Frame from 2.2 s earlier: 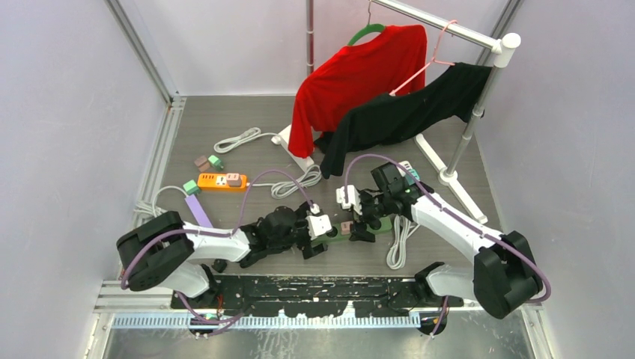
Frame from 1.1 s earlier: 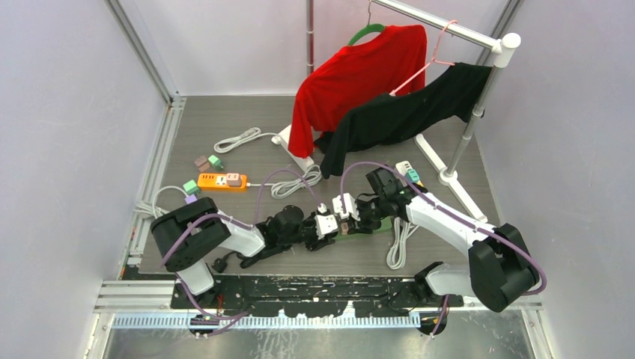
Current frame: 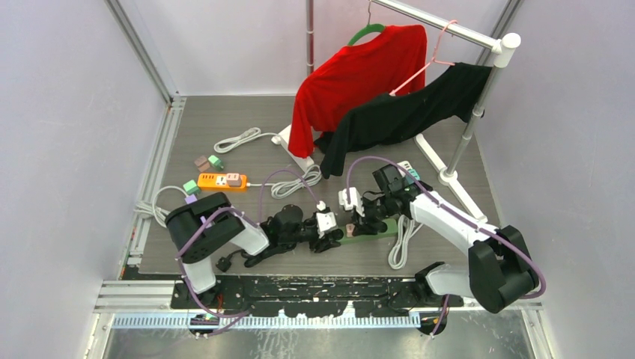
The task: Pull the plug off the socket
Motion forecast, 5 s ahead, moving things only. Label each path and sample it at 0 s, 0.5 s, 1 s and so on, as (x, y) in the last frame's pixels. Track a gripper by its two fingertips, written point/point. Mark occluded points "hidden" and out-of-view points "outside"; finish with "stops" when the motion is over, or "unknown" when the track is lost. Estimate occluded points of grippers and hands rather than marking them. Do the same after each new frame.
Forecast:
green power strip: (358, 232) (361, 232) (363, 231) (363, 231) (363, 231) (362, 230) (359, 227) (352, 223) stops
pink cube plug: (351, 230) (354, 229) (356, 229) (356, 229) (356, 229) (354, 227) (353, 226) (352, 221) (349, 215) hidden hidden
robot's left gripper: (337, 229)/(340, 241) (339, 229)/(341, 241) (340, 227)/(343, 239) (340, 228)/(343, 241) (341, 227)/(344, 239) (339, 228)/(342, 240) (337, 226)/(340, 238) (320, 216)/(330, 233) (313, 202)/(328, 223) (325, 211)/(346, 223) (335, 214)/(356, 224)
robot's right gripper: (352, 234)/(351, 225) (354, 236)/(352, 228) (356, 232)/(355, 223) (355, 235)/(353, 226) (356, 232)/(355, 223) (354, 232)/(353, 224) (351, 229)/(350, 221) (354, 226)/(353, 218) (349, 214)/(351, 209) stops

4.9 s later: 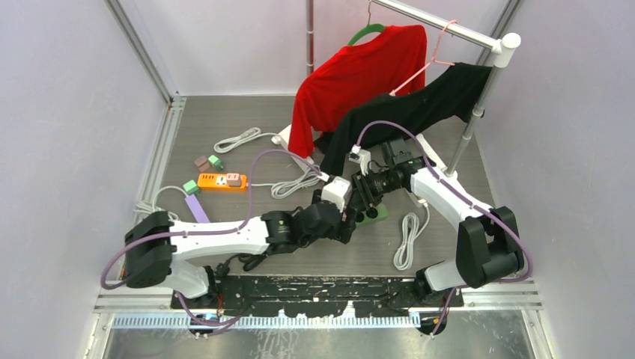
robot's left gripper: (334, 214)/(355, 225) (338, 208)/(358, 217) (338, 214)/(349, 219) (291, 203)/(302, 206) (241, 170)/(252, 167) (233, 160)/(243, 156) (232, 164)/(242, 160) (230, 166)/(241, 163) (229, 164)/(251, 158) (260, 167)/(274, 163) (316, 211)/(328, 231)
robot's right gripper: (346, 212)/(350, 209) (346, 211)/(350, 208) (345, 211)/(352, 205) (346, 214)/(355, 204) (347, 215)/(355, 205) (348, 215)/(355, 205) (348, 215)/(355, 204) (348, 216)/(356, 204) (351, 221)/(357, 205) (365, 227)/(365, 200) (372, 233)/(369, 205)

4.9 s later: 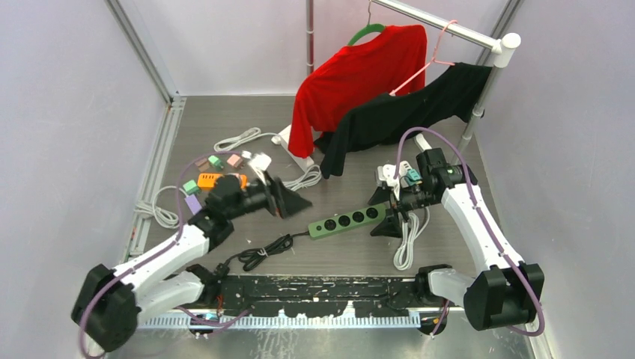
green power strip: (347, 221) (347, 221) (348, 222) (346, 222) (336, 224) (295, 186) (249, 157) (220, 146) (209, 144) stops
robot's left gripper: (299, 194)/(310, 201) (324, 210)/(341, 233) (326, 214)/(340, 235) (328, 222)/(335, 233) (317, 223)/(325, 235) (282, 204)/(294, 213) (232, 176)/(246, 176) (211, 164)/(223, 159) (198, 158)/(210, 153) (197, 150)/(209, 149) (186, 147)/(213, 142)

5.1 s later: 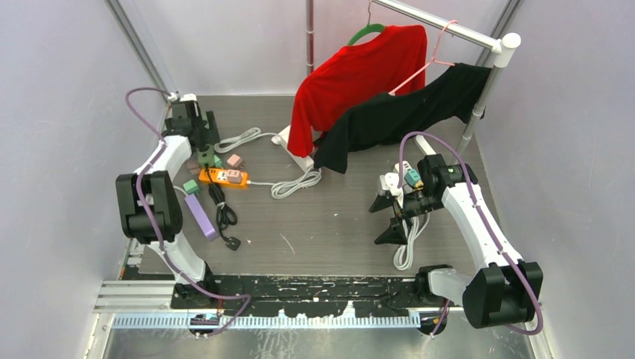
orange power strip: (223, 178) (223, 178) (223, 178) (223, 178) (237, 179) (282, 195) (320, 200) (324, 200) stops
pink cube plug: (233, 176) (233, 176) hidden hidden hidden (296, 204) (328, 212) (332, 219) stops
robot's left gripper: (186, 144)/(213, 138) (214, 154)/(238, 144) (225, 179)/(250, 171) (229, 173)/(242, 169) (242, 177)/(252, 174) (288, 199)/(297, 198) (330, 203)/(340, 202) (328, 207)/(343, 209) (298, 202)/(320, 217) (297, 201)/(318, 218) (305, 198)/(317, 224)
robot's right gripper: (374, 241)/(369, 212) (374, 241)/(369, 211) (374, 241)/(369, 211) (374, 241)/(369, 211) (375, 241)/(369, 211) (376, 243)/(369, 213) (377, 247)/(368, 217) (377, 248)/(368, 218) (373, 244)/(366, 216) (364, 241)/(361, 214) (359, 236)/(360, 211)

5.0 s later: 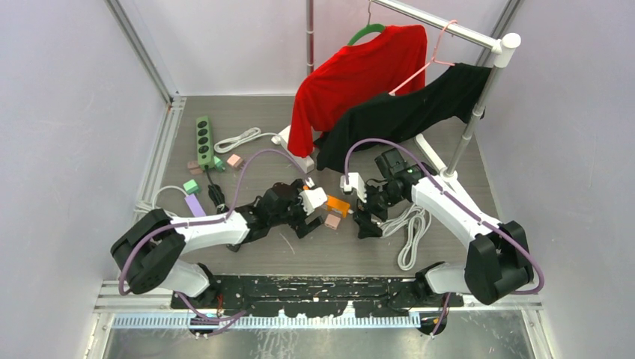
orange power strip: (325, 201) (325, 201) (325, 201) (325, 204) (324, 220) (327, 235) (331, 235) (331, 236) (334, 241) (338, 238) (342, 236)
pink cube plug: (332, 221) (332, 221) (332, 221) (335, 223) (341, 231) (347, 235) (350, 230) (352, 231) (354, 235) (357, 233) (360, 232)
robot's left gripper: (304, 199)/(317, 224) (316, 183)/(317, 212) (324, 190)/(320, 209) (323, 204)/(321, 211) (322, 216)/(323, 222) (324, 240)/(326, 240) (328, 238)/(330, 237) (328, 238)/(331, 237) (320, 222)/(326, 225) (294, 196)/(309, 216) (310, 222)/(319, 252)
robot's right gripper: (359, 236)/(360, 211) (362, 234)/(363, 208) (362, 234)/(363, 208) (363, 235)/(363, 209) (363, 238)/(360, 209) (363, 246)/(356, 217) (354, 249)/(347, 223) (349, 236)/(347, 229) (351, 241)/(348, 232) (355, 237)/(353, 228) (358, 235)/(357, 227)

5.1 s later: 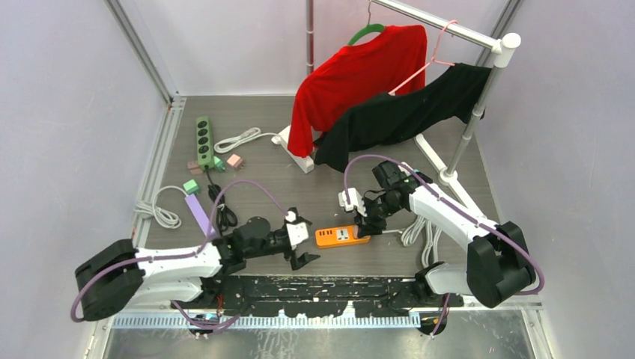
pink cube plug: (360, 232) (361, 232) hidden (362, 233) (361, 229) (361, 224) (359, 219) (353, 213) hidden hidden hidden
robot's left gripper: (312, 224)/(320, 254) (330, 225)/(334, 250) (339, 233)/(341, 248) (337, 233)/(339, 247) (338, 234)/(340, 248) (336, 233)/(341, 248) (333, 220)/(340, 240) (325, 208)/(340, 221) (344, 214)/(359, 225) (349, 209)/(360, 216) (327, 219)/(337, 226)
robot's right gripper: (358, 235)/(357, 227) (359, 236)/(357, 228) (360, 237)/(358, 229) (358, 239)/(356, 231) (362, 235)/(360, 227) (361, 229)/(360, 221) (356, 220)/(356, 213) (349, 209)/(351, 206) (348, 208)/(351, 205) (349, 208)/(351, 205) (349, 213)/(356, 200)

